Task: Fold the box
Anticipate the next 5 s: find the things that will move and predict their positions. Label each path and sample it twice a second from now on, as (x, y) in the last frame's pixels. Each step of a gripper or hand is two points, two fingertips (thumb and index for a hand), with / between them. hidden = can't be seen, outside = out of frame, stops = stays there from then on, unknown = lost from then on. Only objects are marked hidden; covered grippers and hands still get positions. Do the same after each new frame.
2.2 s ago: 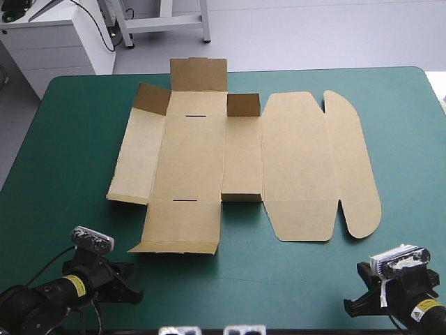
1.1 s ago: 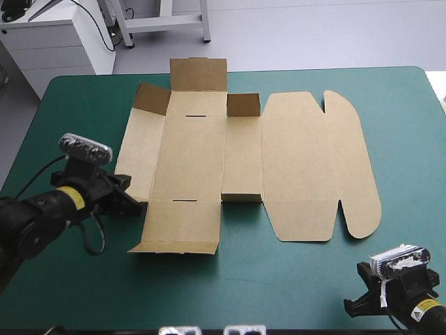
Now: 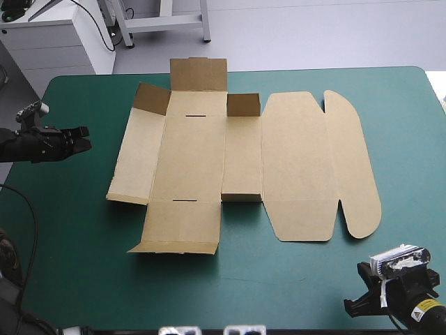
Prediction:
brown cardboard box: (244, 160) (244, 160) (244, 160) (245, 160) (246, 160) (252, 177) (258, 194) (264, 213) (299, 228) (303, 224) (308, 222)
left gripper: (89, 142)/(91, 147) (105, 149)/(100, 158) (123, 155)/(110, 170) (147, 156)/(131, 170) (150, 163)/(145, 167) (166, 140)/(162, 140) (182, 117)/(179, 114) (230, 119)/(230, 115) (265, 134)/(265, 130) (270, 125)/(270, 121) (276, 125)/(276, 121)
right gripper: (358, 269)/(362, 264) (359, 269)/(363, 264) (359, 269)/(363, 264) (359, 269)/(363, 264) (359, 269)/(363, 264) (359, 269)/(363, 264) (359, 269)/(363, 264) (359, 269)/(363, 264) (359, 269)/(363, 264) (385, 252)/(389, 247) (411, 189)/(415, 184)

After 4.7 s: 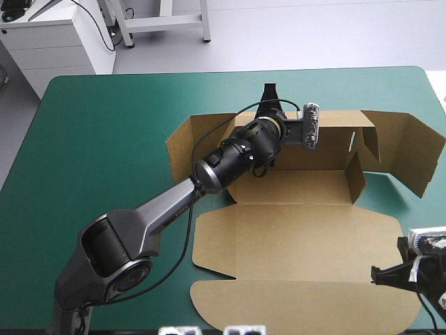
left gripper: (271, 123)/(271, 119) (278, 126)/(278, 121) (280, 127)/(280, 123) stops
right gripper: (398, 244)/(402, 239) (416, 163)/(421, 158) (397, 101)/(401, 97) (396, 102)/(400, 99) (392, 114)/(396, 112) (389, 122)/(393, 120) (378, 139)/(380, 137) (350, 161)/(350, 157) (348, 174)/(348, 169) (337, 171)/(337, 166) (334, 168)/(334, 163)

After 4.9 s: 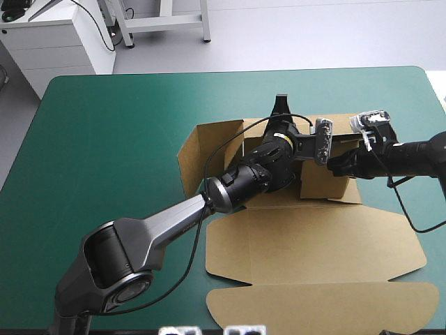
brown cardboard box: (307, 225) (311, 224) (313, 223) (314, 223) (314, 223) (314, 223) (314, 223) (312, 223) (312, 223) (312, 223) (316, 223)
right gripper: (328, 168)/(328, 163) (362, 168)/(364, 163) (407, 159)/(410, 155) (441, 131)/(445, 128) (434, 113)/(438, 110) (417, 119)/(420, 115) (399, 125)/(402, 122) (379, 158)/(379, 154) (372, 167)/(372, 163) (363, 165)/(363, 162) (357, 152)/(372, 161)
human hand: outside outside outside outside outside outside (133, 41)/(137, 47) (6, 21)/(15, 24) outside outside outside

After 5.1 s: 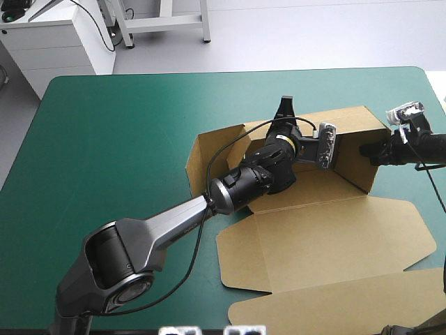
brown cardboard box: (317, 223) (318, 220) (317, 220) (316, 220) (293, 221) (264, 220) (246, 223) (241, 219) (235, 216) (231, 214) (231, 214)
left gripper: (288, 129)/(288, 124) (291, 137)/(289, 119) (302, 152)/(297, 114) (317, 177)/(313, 132) (226, 114)/(243, 106) (115, 51)/(148, 74) (60, 82)/(73, 93) (74, 131)/(79, 136) (77, 140)/(81, 144) stops
right gripper: (360, 149)/(373, 161) (356, 151)/(367, 150) (346, 147)/(355, 146) (349, 147)/(356, 146) (330, 147)/(336, 146) (307, 143)/(313, 143) (297, 149)/(303, 149) (291, 151)/(297, 150) (290, 144)/(299, 143) (293, 129)/(309, 129) (293, 126)/(313, 126)

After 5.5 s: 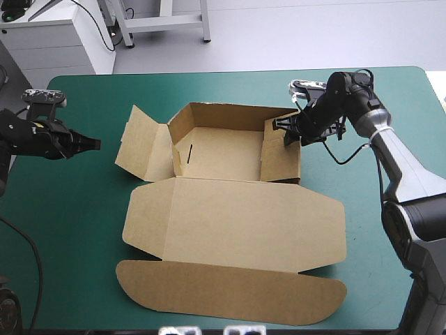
brown cardboard box: (231, 214) (236, 215) (240, 215) (225, 195) (209, 175) (210, 174) (219, 183) (219, 188) (219, 193) (219, 199) (217, 206)
left gripper: (77, 141)/(81, 145) (71, 141)/(74, 145) (66, 140)/(68, 145) (70, 124)/(72, 128) (75, 108)/(77, 112) (99, 105)/(100, 109) (134, 110)/(134, 114) (143, 121)/(143, 125) (152, 131)/(151, 136) (156, 140)/(155, 145) (155, 145)/(152, 148)
right gripper: (286, 144)/(304, 144) (285, 148)/(297, 147) (285, 151)/(291, 149) (274, 129)/(280, 127) (263, 108)/(269, 106) (256, 101)/(262, 100) (252, 104)/(258, 103) (252, 108)/(258, 107) (252, 113)/(257, 111) (254, 119)/(259, 118) (259, 128)/(265, 127)

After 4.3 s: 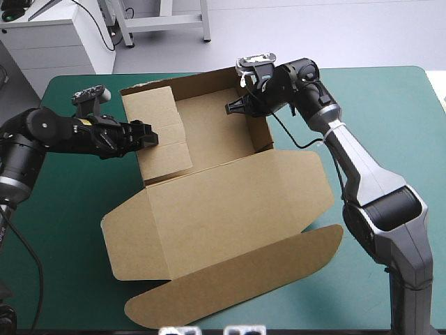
brown cardboard box: (220, 196) (218, 203) (216, 210) (214, 217) (222, 228) (220, 231) (219, 231) (218, 232) (217, 232) (217, 232) (244, 219)
left gripper: (157, 137)/(156, 143) (155, 143)/(153, 147) (154, 149)/(150, 150) (153, 154)/(147, 154) (167, 168)/(162, 167) (169, 171)/(164, 171) (175, 153)/(163, 152) (181, 134)/(162, 133) (160, 118)/(140, 117) (132, 168)/(119, 165) (123, 241)/(115, 237)
right gripper: (252, 115)/(257, 114) (257, 125)/(263, 123) (263, 134)/(268, 133) (268, 143)/(274, 143) (275, 159)/(281, 158) (274, 163)/(281, 163) (273, 151)/(287, 150) (272, 138)/(292, 137) (273, 134)/(297, 133) (270, 155)/(291, 153) (300, 164)/(313, 162)

